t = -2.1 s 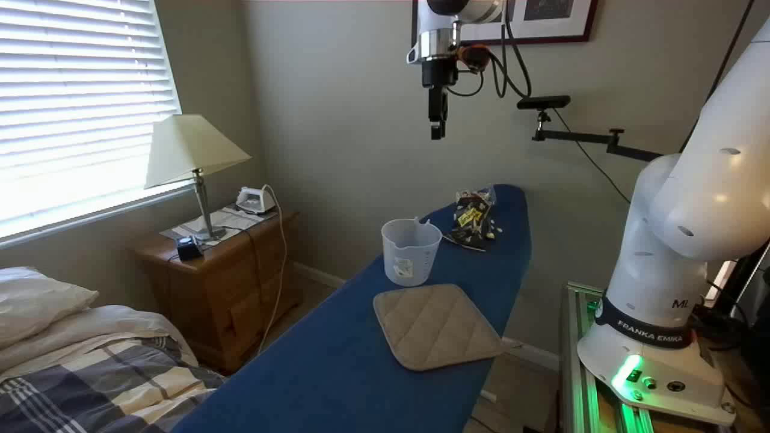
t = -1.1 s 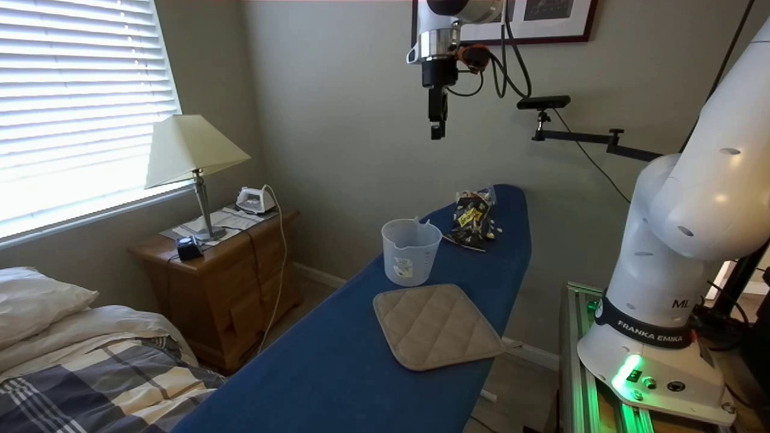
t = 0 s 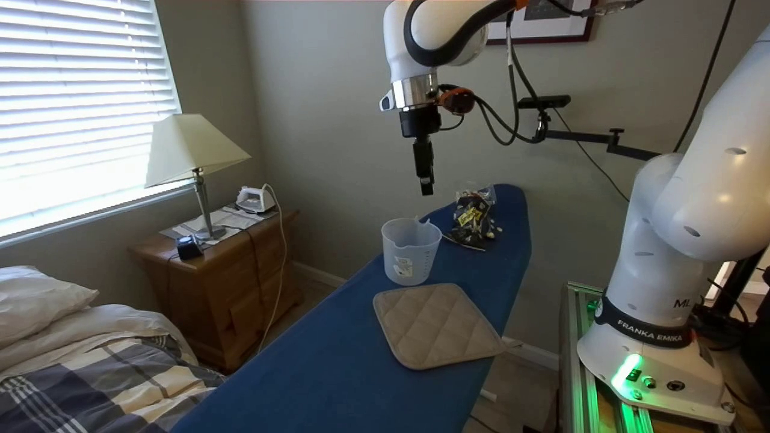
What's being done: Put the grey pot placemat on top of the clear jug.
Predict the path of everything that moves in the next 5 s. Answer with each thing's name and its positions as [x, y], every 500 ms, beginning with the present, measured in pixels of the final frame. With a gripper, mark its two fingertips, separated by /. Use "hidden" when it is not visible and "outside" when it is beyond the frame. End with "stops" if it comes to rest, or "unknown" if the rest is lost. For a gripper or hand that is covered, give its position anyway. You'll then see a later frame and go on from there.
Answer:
gripper: [430, 184]/[428, 195] [430, 201]/[429, 219] [436, 214]/[437, 234] [444, 269]/[451, 305] [426, 279]/[431, 320] [426, 283]/[432, 325] [424, 305]/[428, 348] [416, 320]/[421, 368] [411, 335]/[414, 371] [408, 351]/[409, 362] [396, 350]/[396, 355]

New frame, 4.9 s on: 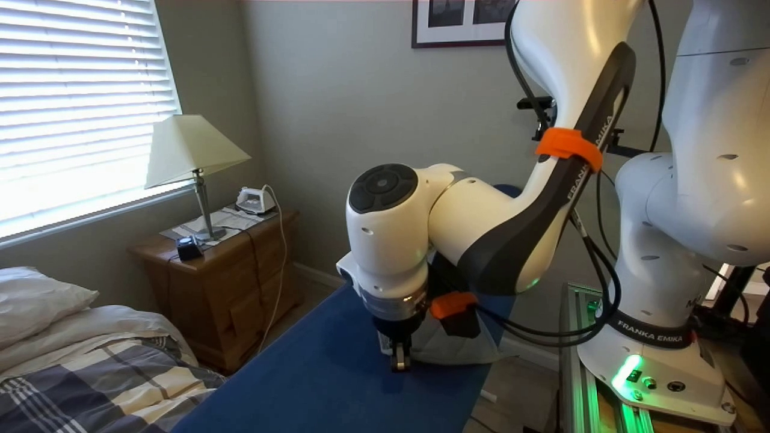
grey quilted pot placemat: [431, 328] [419, 317] [413, 306] [389, 292] [359, 245] [351, 192] [372, 174] [398, 170] [413, 170] [411, 179] [403, 187]
gripper: [400, 353]/[400, 358] [381, 326]/[381, 331] [381, 289]/[381, 294] [367, 276]/[367, 281] [336, 215]/[337, 220] [329, 151]/[331, 157] [351, 137]/[353, 143] [374, 135]/[375, 140] [396, 137]/[397, 143] [386, 150]/[388, 155] [382, 159]/[384, 164]

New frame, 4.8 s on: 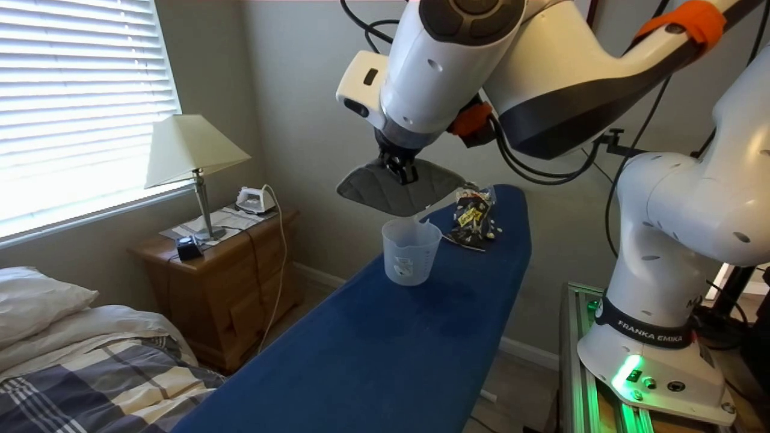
grey quilted pot placemat: [403, 186] [404, 189] [407, 191] [410, 194] [407, 201] [401, 213] [409, 220] [409, 223] [410, 223] [410, 228] [410, 236]
gripper: [382, 158]/[384, 162] [383, 161]/[385, 166] [389, 169]/[392, 174] [390, 173]/[392, 178] [389, 186]/[390, 191] [384, 203]/[385, 208] [393, 212]/[394, 217] [389, 218]/[390, 222] [392, 221]/[392, 226] [392, 225]/[394, 234] [388, 215]/[394, 247]

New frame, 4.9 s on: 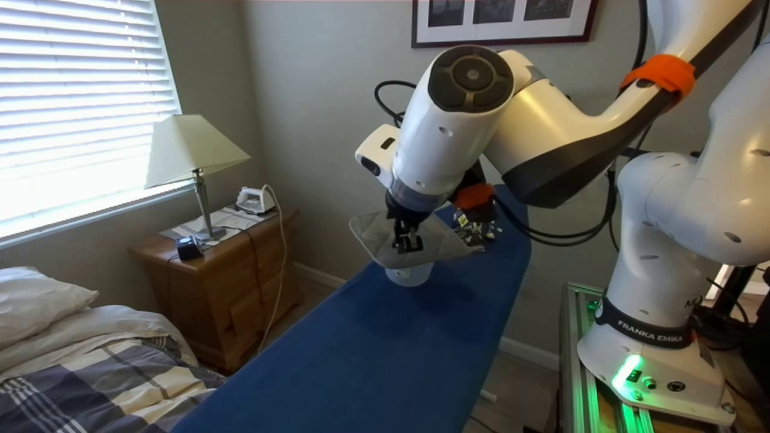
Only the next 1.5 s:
gripper: [390, 217]/[395, 243] [380, 198]/[385, 243] [383, 163]/[375, 205] [414, 158]/[392, 188]

